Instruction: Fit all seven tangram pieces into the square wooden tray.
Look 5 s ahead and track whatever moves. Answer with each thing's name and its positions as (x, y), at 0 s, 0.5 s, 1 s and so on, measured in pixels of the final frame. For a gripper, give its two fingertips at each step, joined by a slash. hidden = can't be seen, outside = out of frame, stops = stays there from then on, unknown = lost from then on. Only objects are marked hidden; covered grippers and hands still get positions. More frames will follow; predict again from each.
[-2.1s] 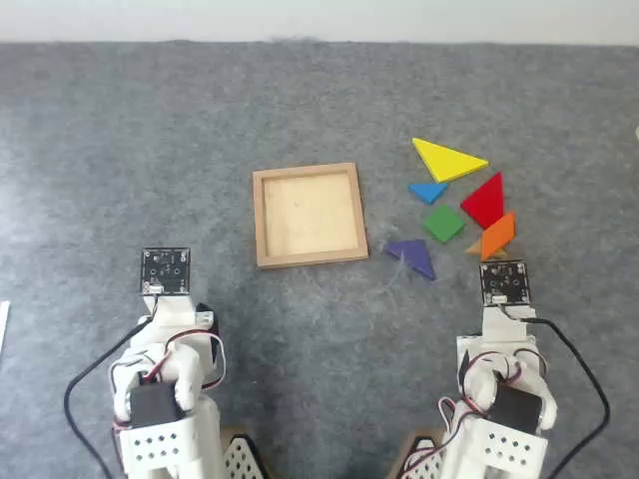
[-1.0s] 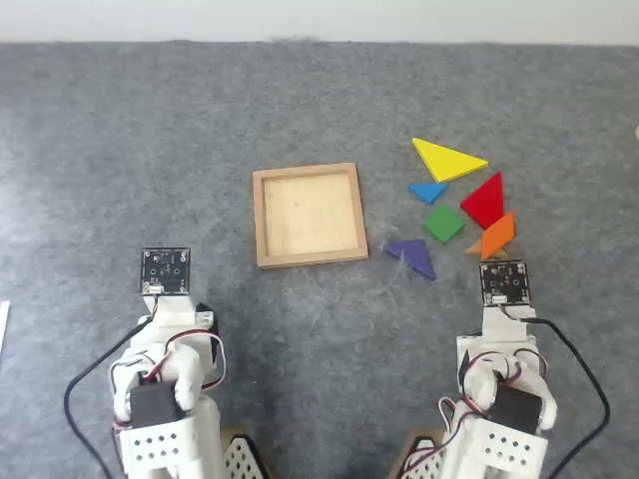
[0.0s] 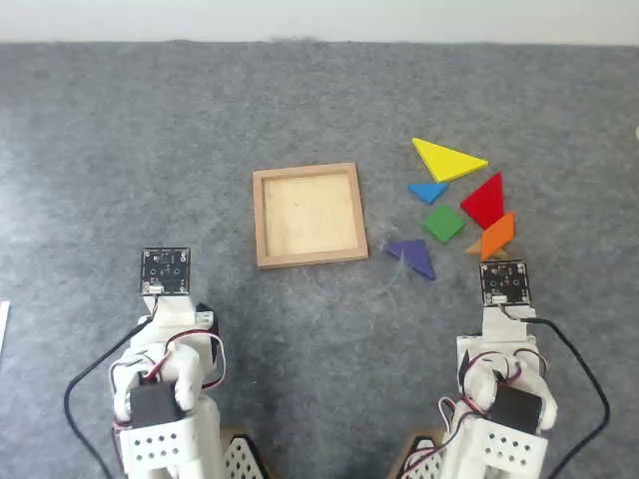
orange parallelogram: (498, 236) (498, 236) (498, 236) (498, 236) hidden (498, 236) (500, 236) (501, 237) (503, 238) (508, 239) (511, 239)
right gripper: (482, 337)/(491, 337) (476, 335)/(485, 335) (486, 325)/(495, 323) (487, 267)/(498, 265) (465, 206)/(483, 205) (472, 204)/(503, 200) (469, 201)/(503, 197) (467, 198)/(502, 194) (466, 195)/(501, 192) (472, 194)/(500, 191) (475, 193)/(495, 191)

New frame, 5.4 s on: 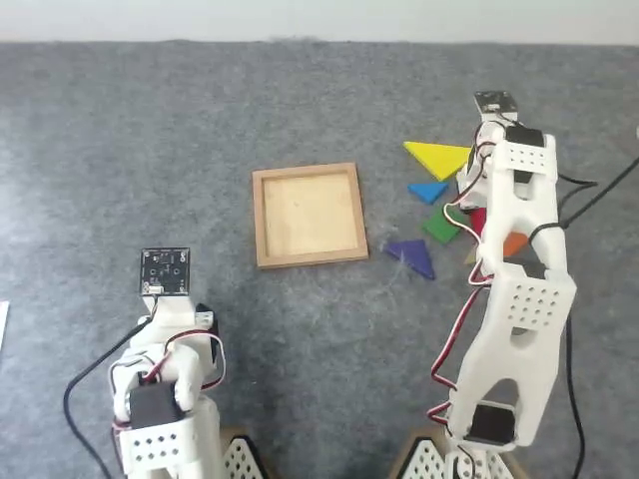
red large triangle: (482, 201) (381, 196) (281, 192) (266, 214) (270, 217) (283, 218) (296, 220) (306, 220) (307, 220) (288, 221) (281, 221)
right gripper: (478, 193)/(490, 191) (377, 193)/(389, 191) (277, 194)/(288, 192) (262, 213)/(273, 211) (264, 214)/(279, 211) (277, 209)/(294, 204) (293, 205)/(310, 199) (313, 203)/(329, 195) (318, 205)/(330, 193) (303, 215)/(313, 201) (284, 221)/(291, 207)

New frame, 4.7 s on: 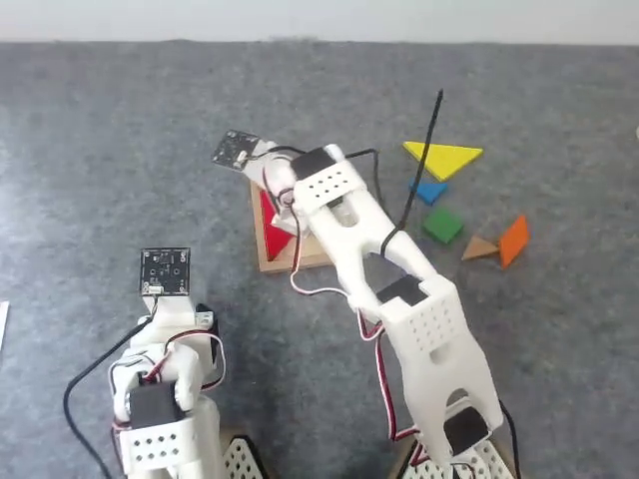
blue small triangle: (428, 192) (428, 192) (428, 192) (428, 192) (428, 192) hidden (428, 192) (428, 195) (428, 199) (428, 201) (424, 206)
square wooden tray: (309, 218) (309, 217) (309, 217) (309, 220) (313, 233) stops
right gripper: (297, 219)/(306, 205) (287, 219)/(295, 206) (322, 216)/(331, 203) (333, 241)/(341, 230) (321, 255)/(330, 244) (383, 196)/(395, 181) (419, 182)/(436, 159) (431, 180)/(447, 151) (443, 183)/(453, 149) (448, 187)/(452, 150) (447, 192)/(447, 155)

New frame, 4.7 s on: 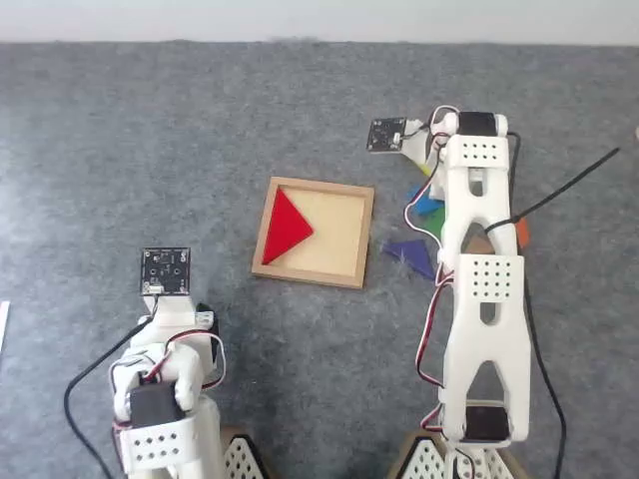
yellow large triangle: (441, 164) (435, 172) (430, 171) (427, 172) (427, 176) (427, 179) (428, 185) (428, 187) stops
blue small triangle: (427, 203) (422, 208) (419, 208) (417, 209) (415, 211) (415, 212) (414, 214) stops
green square: (443, 226) (444, 231) (446, 233) (448, 235) (449, 237) (450, 237) (453, 237) (453, 237) (454, 237) (457, 237) (460, 237)
right gripper: (448, 189)/(450, 152) (446, 195)/(444, 158) (439, 193)/(436, 157) (435, 195)/(432, 159) (434, 198)/(431, 163) (434, 201)/(430, 166) (437, 205)/(433, 170) (436, 207)/(432, 172) (434, 210)/(430, 175) (439, 211)/(433, 178) (441, 210)/(435, 177)

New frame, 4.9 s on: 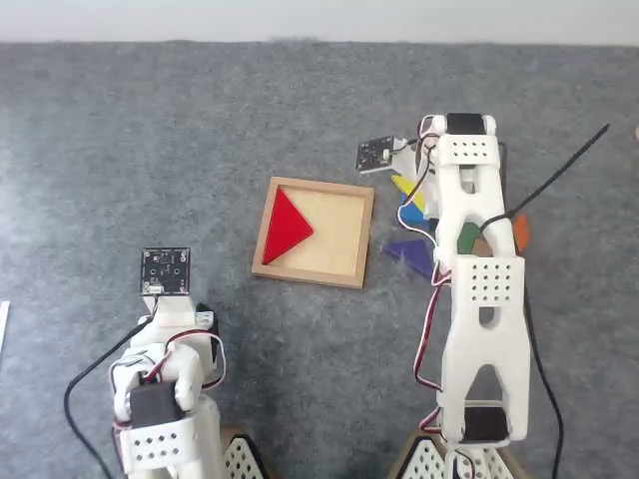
yellow large triangle: (428, 190) (416, 193) (408, 195) hidden hidden (406, 179) (410, 178) (416, 174) (419, 173) (425, 170) (432, 169)
blue small triangle: (411, 214) (400, 212) (390, 212) (384, 213) stops
green square: (460, 237) (460, 237) (456, 238) (447, 239) (453, 238) (462, 237) (444, 240) (451, 239) (452, 239) stops
right gripper: (441, 211)/(435, 178) (439, 207)/(435, 173) (428, 204)/(426, 170) (403, 204)/(404, 169) (418, 198)/(419, 163) (442, 192)/(443, 157) (397, 196)/(406, 163) (398, 190)/(415, 161) (402, 187)/(421, 159) (411, 185)/(429, 157) (429, 182)/(445, 156)

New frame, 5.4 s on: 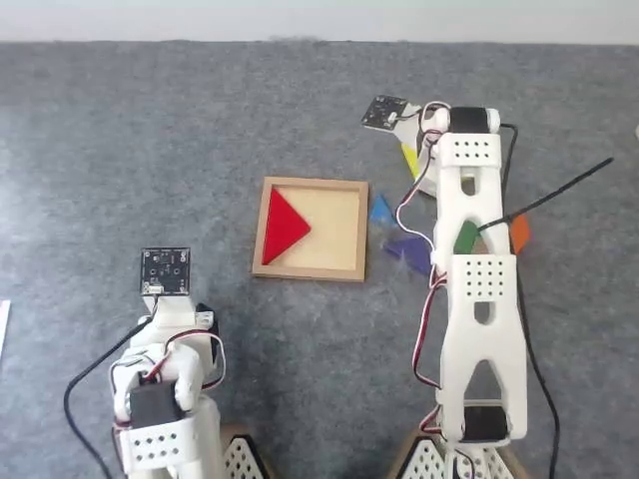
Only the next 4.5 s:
yellow large triangle: (433, 168) hidden (439, 165) (445, 177) (451, 192) (450, 200) (444, 215) (434, 233) (429, 265) (427, 277)
green square: (458, 238) (458, 238) (458, 238) (459, 238) (460, 237) (456, 242) (449, 253) (449, 265) (456, 285) (460, 295)
purple medium triangle: (413, 255) (413, 255) (413, 255) (413, 255) (413, 255) (413, 256) (413, 257) (407, 263) (392, 278) (385, 284)
right gripper: (435, 183)/(449, 157) (435, 181)/(444, 161) (434, 156)/(446, 145) (444, 147)/(456, 138) (456, 143)/(467, 136) (472, 183)/(481, 176) (459, 199)/(468, 192) (446, 212)/(453, 205) (441, 238)/(445, 230) (478, 242)/(480, 234)

